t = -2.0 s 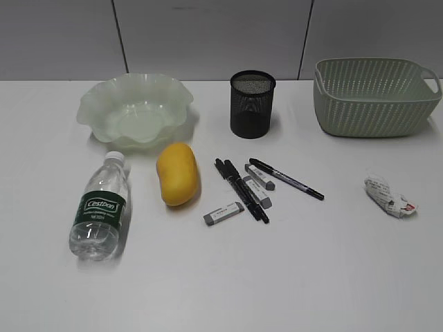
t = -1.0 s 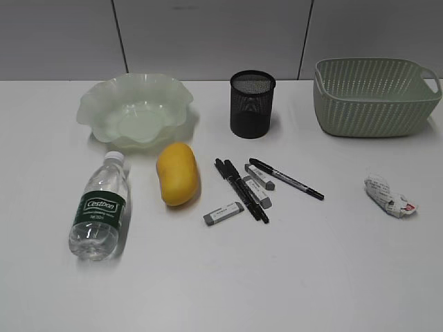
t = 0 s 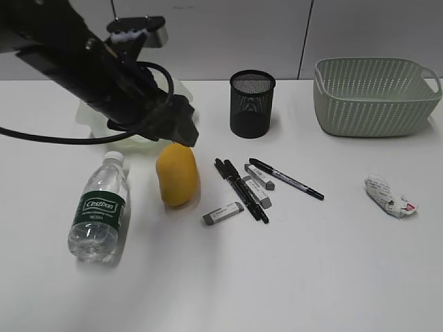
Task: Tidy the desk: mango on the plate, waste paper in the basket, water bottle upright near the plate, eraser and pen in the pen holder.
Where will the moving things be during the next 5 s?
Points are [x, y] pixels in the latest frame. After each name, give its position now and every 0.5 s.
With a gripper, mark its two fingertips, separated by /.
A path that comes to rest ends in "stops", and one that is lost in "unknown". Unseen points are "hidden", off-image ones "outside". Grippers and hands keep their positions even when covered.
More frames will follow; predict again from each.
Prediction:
yellow mango: [177, 174] [177, 171] [178, 165] [174, 54] [131, 92] [129, 119] stops
crumpled waste paper: [390, 198] [390, 198] [390, 198] [390, 198] [390, 198] [390, 198] [390, 198] [390, 198] [390, 198] [390, 198] [396, 107]
robot's left gripper: [161, 135]/[191, 139] [160, 169]/[192, 170] [164, 176]/[197, 177] [173, 69]/[208, 68] [119, 101]/[149, 100] [109, 91]/[145, 89] outside outside stops
robot's right gripper: outside outside outside outside outside outside outside outside outside [379, 190]/[407, 184] [396, 116]/[400, 116]

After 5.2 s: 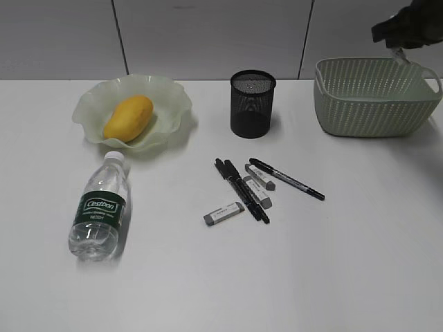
crumpled waste paper: [400, 50] [373, 80] [356, 106] stops
water bottle with green label: [101, 207] [101, 207] [101, 207] [101, 207] [101, 207] [100, 181] [103, 135] [119, 152] stops
robot's left gripper: outside outside outside outside [74, 164]/[117, 167] [100, 181]/[123, 181] [66, 105]/[89, 109] [101, 128]/[125, 136] [27, 97]/[62, 103] outside outside
robot's right gripper: [394, 41]/[397, 40] [376, 52]/[412, 45] outside outside outside outside outside outside outside outside [415, 188]/outside

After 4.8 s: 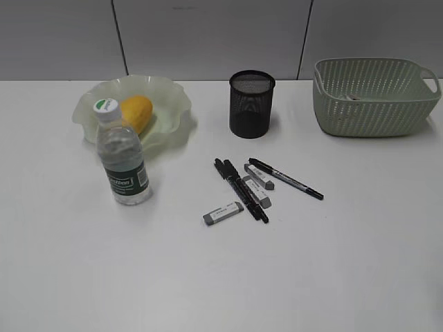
black marker pen: [287, 179] [287, 179] [286, 179] [282, 170] [268, 138] [253, 105] [247, 93] [248, 94] [248, 94] hidden hidden
robot's left gripper: outside outside outside outside outside outside outside outside outside [144, 118]/[169, 124] [235, 151]/[264, 153]
robot's right gripper: outside [301, 167]/[317, 152] [290, 185]/[298, 176] [290, 175]/[292, 173] [292, 34]/[296, 33] [254, 59]/[257, 58] [252, 56]/[282, 49] outside outside stops

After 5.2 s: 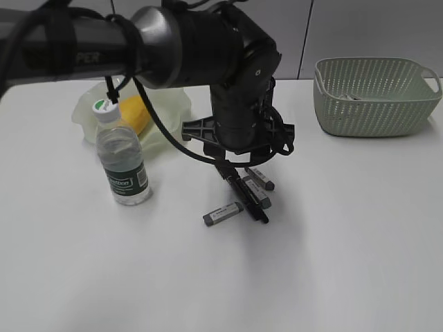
black marker pen: [237, 189] [237, 189] [237, 190] [237, 189] [234, 135] [252, 59] [263, 23] [265, 21] [263, 39] [254, 74] [246, 100]
grey and white eraser: [224, 213] [224, 213] [224, 213] [215, 216] [210, 218] stops
robot's left gripper: [226, 158]/[251, 159] [213, 160]/[229, 155] [213, 173]/[227, 169] [220, 171]/[226, 169] [224, 119]/[231, 117] [274, 6]/[282, 8] [259, 10]/[265, 11] outside [269, 19]/[274, 21] [259, 23]/[280, 30] outside

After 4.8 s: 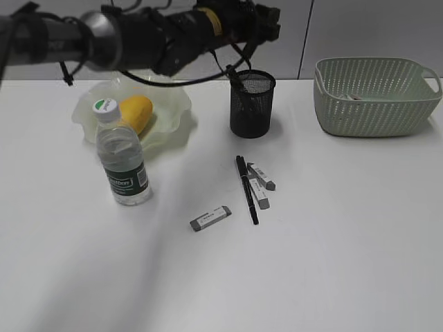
robot's left gripper: [251, 7]/[275, 12] [194, 18]/[199, 20] [9, 143]/[16, 147] outside stops
robot's right gripper: outside outside outside outside outside outside outside outside [261, 132]/[282, 127] [228, 167]/[246, 164] [233, 175]/[247, 173]

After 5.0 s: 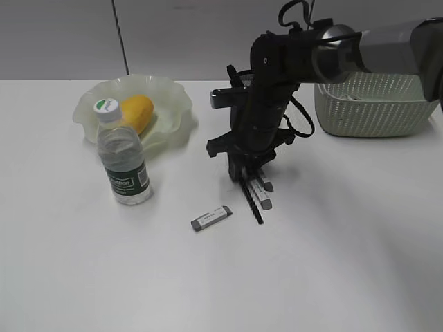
black marker pen: [247, 192] [248, 118] [263, 48] [257, 83] [255, 94] stops
grey and white eraser: [210, 218] [210, 218] [210, 218] [210, 218] [210, 218] [210, 218] [210, 218] [210, 218] [210, 218] [291, 46] [271, 39]
robot's left gripper: outside outside outside outside outside outside [97, 157]/[116, 173] [203, 196]/[226, 222] [206, 211]/[215, 224] [243, 169]/[249, 175] [256, 31]/[264, 34]
robot's right gripper: [232, 175]/[248, 172] [235, 99]/[241, 98] [261, 3]/[267, 2] [256, 47]/[272, 44] [296, 74]/[323, 65] outside outside stops

